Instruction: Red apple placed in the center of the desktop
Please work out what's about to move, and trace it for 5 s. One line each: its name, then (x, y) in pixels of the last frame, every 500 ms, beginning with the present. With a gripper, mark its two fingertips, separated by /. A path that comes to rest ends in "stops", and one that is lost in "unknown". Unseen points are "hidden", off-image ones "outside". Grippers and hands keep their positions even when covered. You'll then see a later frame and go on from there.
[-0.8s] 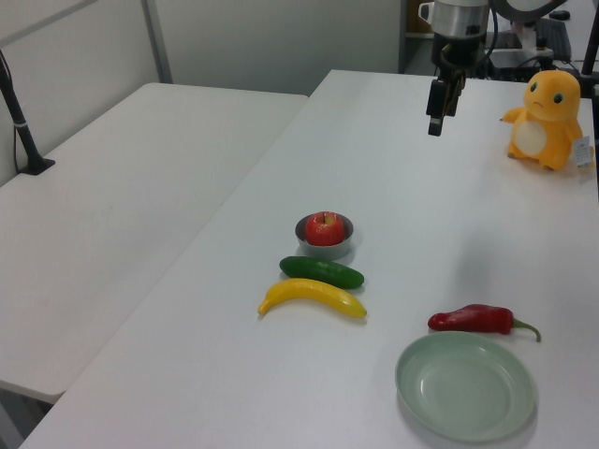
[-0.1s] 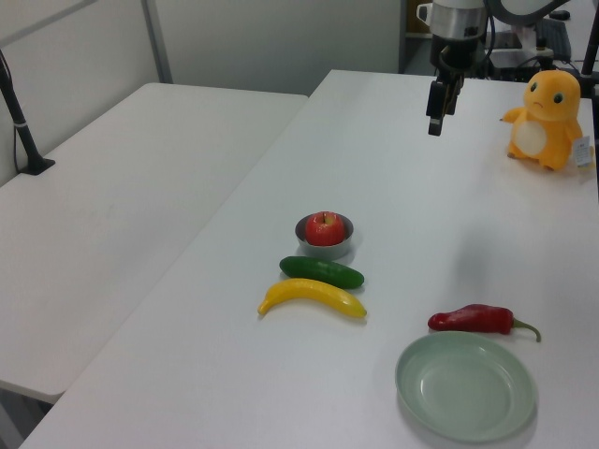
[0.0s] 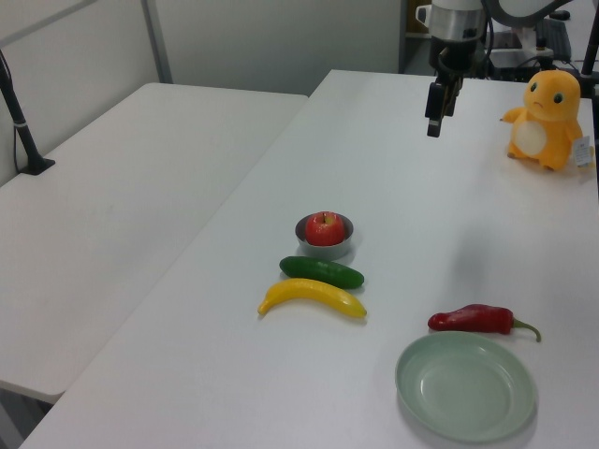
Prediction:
red apple: (325, 231) (325, 231) (325, 231) (325, 231) (325, 231) (325, 231) (325, 231) (322, 227) (320, 200) (356, 172) (408, 174)
gripper: (447, 117)/(433, 136) (401, 135)/(385, 153) (367, 165)/(349, 182) (346, 193)/(329, 211) (334, 204)/(315, 222) (334, 210)/(316, 230) (333, 215)/(318, 234) (331, 216)/(317, 232) (326, 189)/(311, 203) (363, 153)/(349, 168) (417, 157)/(406, 176)

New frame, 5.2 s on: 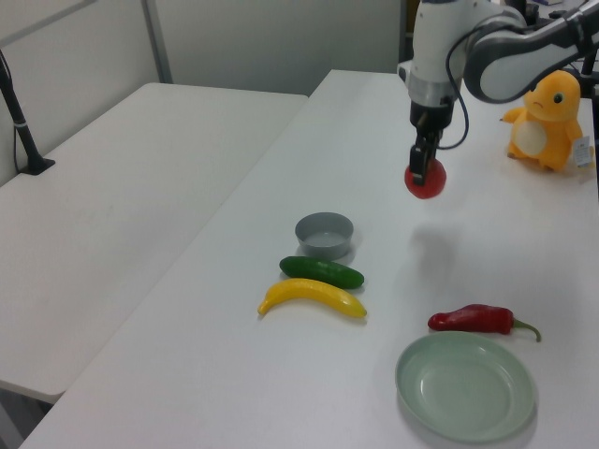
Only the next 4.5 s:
red apple: (425, 178) (429, 189) (413, 192) (409, 192) (411, 198) stops
gripper: (431, 166)/(421, 185) (436, 177)/(426, 196) (417, 182)/(407, 199) (413, 180)/(403, 197) (415, 175)/(401, 198) (413, 168)/(399, 191) (418, 123)/(401, 143) (442, 111)/(423, 128) (436, 136)/(419, 155) (436, 136)/(419, 154)

